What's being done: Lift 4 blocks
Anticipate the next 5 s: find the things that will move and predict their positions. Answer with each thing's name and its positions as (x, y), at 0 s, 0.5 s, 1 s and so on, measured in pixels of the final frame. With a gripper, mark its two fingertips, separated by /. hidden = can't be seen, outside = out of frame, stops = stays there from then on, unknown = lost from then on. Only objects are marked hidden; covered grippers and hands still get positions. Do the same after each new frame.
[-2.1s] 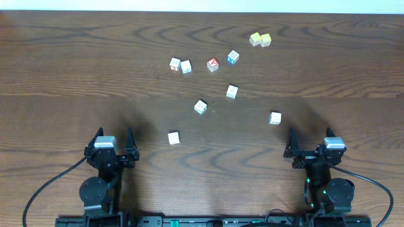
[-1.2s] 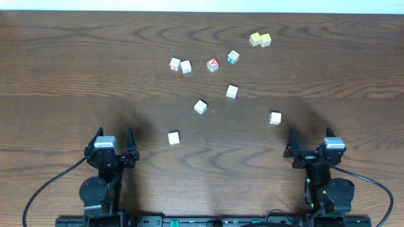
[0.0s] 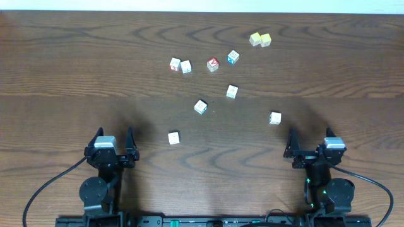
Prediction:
robot's left gripper: (109, 127)/(134, 128) (133, 127)/(154, 135) (144, 128)/(162, 144) (138, 119)/(157, 122) (149, 142)/(173, 136) (139, 135)/(162, 125) (124, 135)/(145, 122) (126, 133)/(148, 121) (132, 131)/(154, 121) (158, 135)/(177, 127) (171, 140)/(188, 135)
robot's right gripper: (292, 128)/(326, 128) (292, 128)/(326, 128) (292, 128)/(326, 128) (292, 128)/(326, 128) (292, 128)/(326, 128) (292, 128)/(326, 128) (283, 134)/(311, 119) (279, 111)/(310, 111) (264, 120)/(287, 124) (270, 114)/(287, 116) (273, 114)/(288, 115)

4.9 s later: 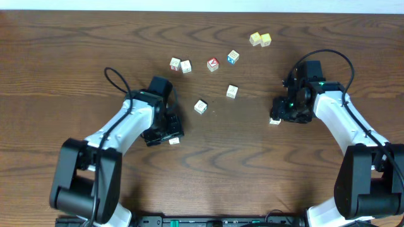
white picture block: (174, 138) (174, 138) (175, 138) (175, 138) (175, 137) (183, 137) (187, 136) (182, 141) stops
white block with green side: (275, 118) (275, 118) (275, 118) (275, 118) hidden hidden (266, 124) (266, 124) (268, 126) (270, 129) (270, 129)
robot's left gripper: (169, 139)/(186, 133) (177, 138)/(192, 134) (178, 135)/(190, 132) (178, 134)/(190, 131) (178, 134)/(190, 131) (186, 132)/(197, 131) (193, 124)/(204, 121) (178, 132)/(192, 131) (172, 129)/(189, 127) (160, 126)/(180, 122) (174, 130)/(193, 131)
robot's right gripper: (272, 114)/(288, 116) (274, 114)/(287, 115) (276, 114)/(283, 114) (271, 114)/(283, 115) (270, 118)/(281, 119) (272, 119)/(279, 119) (263, 123)/(269, 123) (262, 123)/(268, 124) (263, 127)/(270, 127) (262, 120)/(278, 120) (263, 124)/(279, 122)

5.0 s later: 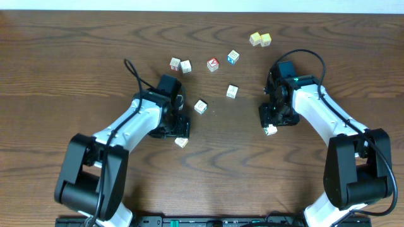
robot's left gripper: (174, 130)/(193, 131) (184, 132)/(200, 140) (181, 132)/(196, 143) (186, 136)/(197, 144) (190, 129)/(200, 133) (181, 131)/(195, 136) (186, 137)/(202, 149) (183, 136)/(196, 147) (187, 135)/(195, 142) (189, 133)/(197, 137) (193, 121)/(202, 122)

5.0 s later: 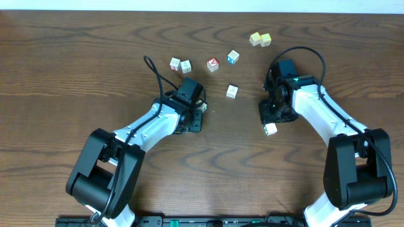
white block with green side: (270, 129) (270, 129) (270, 129) (270, 129) (270, 129) hidden hidden (259, 128) stops
robot's left gripper: (193, 121)/(202, 122) (194, 125)/(202, 125) (195, 127)/(208, 129) (186, 119)/(200, 119) (145, 116)/(167, 109) (139, 120)/(161, 110) stops
robot's right gripper: (262, 119)/(277, 117) (262, 118)/(277, 116) (262, 119)/(277, 118) (263, 122)/(278, 120) (263, 130)/(276, 129) (264, 129)/(271, 128) (257, 128)/(264, 128) (256, 127)/(276, 127) (238, 87)/(256, 89) (221, 90)/(240, 93) (226, 90)/(235, 91)

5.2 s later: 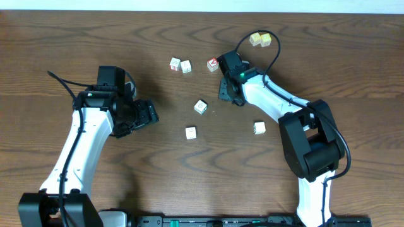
robot's right gripper: (229, 94)/(237, 95) (237, 107)/(245, 108) (236, 111)/(244, 111) (235, 115)/(247, 115) (222, 96)/(237, 95) (197, 98)/(213, 99) (192, 99)/(211, 104) (197, 107)/(208, 110) (207, 109)/(215, 110) (213, 112)/(221, 112) (216, 115)/(224, 115)

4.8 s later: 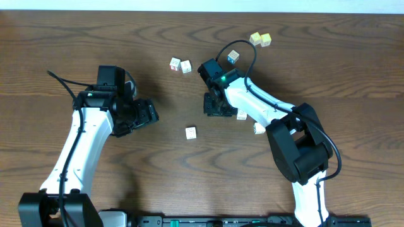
white block with green side: (259, 128) (259, 128) (259, 128) (259, 128) (259, 128) (259, 126) (259, 123) (259, 118) stops
robot's right gripper: (213, 112)/(221, 112) (216, 116)/(225, 117) (217, 119)/(230, 118) (241, 101)/(260, 100) (252, 120)/(272, 118) (255, 128)/(272, 127) (257, 127)/(265, 126) (254, 116)/(261, 116) stops

